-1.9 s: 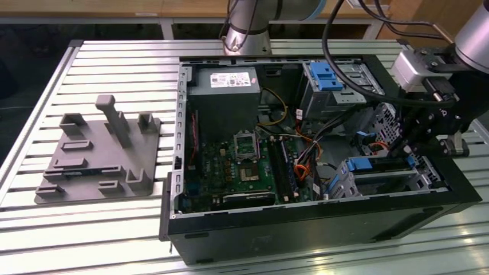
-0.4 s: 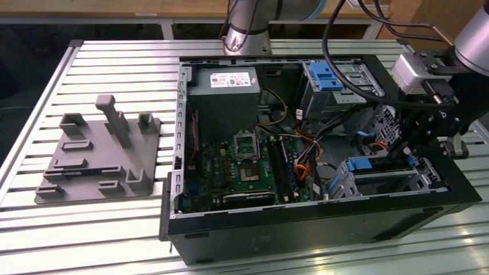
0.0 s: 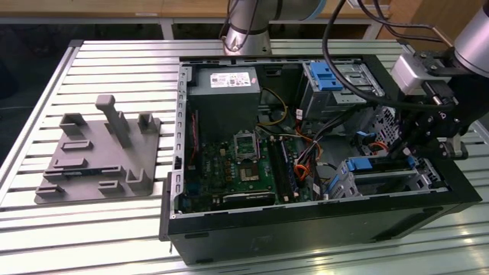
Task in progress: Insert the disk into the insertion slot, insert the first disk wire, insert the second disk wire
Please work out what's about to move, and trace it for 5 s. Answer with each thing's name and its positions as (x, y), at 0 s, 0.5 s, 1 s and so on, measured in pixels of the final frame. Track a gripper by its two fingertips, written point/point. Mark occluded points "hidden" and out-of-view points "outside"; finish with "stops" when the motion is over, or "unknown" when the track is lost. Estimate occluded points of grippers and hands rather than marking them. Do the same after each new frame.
gripper: (395, 154)/(397, 157) (394, 154)/(396, 158) (393, 155)/(395, 159) (393, 156)/(394, 160) (392, 150)/(398, 163) (398, 141)/(406, 155) (406, 133)/(414, 147) stops

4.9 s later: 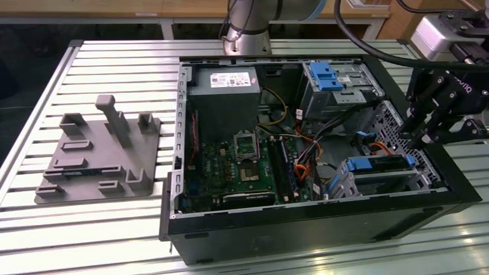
gripper: (405, 132)/(414, 146) (402, 130)/(410, 144) (399, 127)/(407, 139) (400, 124)/(408, 136) (388, 122)/(396, 134) (382, 121)/(390, 132) (378, 123)/(387, 134) (377, 125)/(386, 136) (376, 127)/(386, 138) (371, 126)/(381, 137) (365, 124)/(375, 134)

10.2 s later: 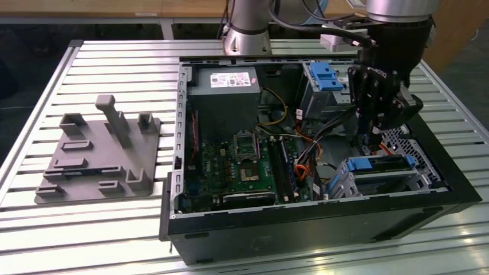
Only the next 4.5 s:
gripper: (362, 134)/(371, 143) (361, 134)/(370, 143) (362, 135)/(368, 141) (361, 135)/(367, 141) (364, 138)/(366, 140) (364, 138)/(366, 140) (367, 138)/(369, 140) (366, 138)/(367, 140) (368, 138)/(370, 140) (373, 138)/(375, 139)

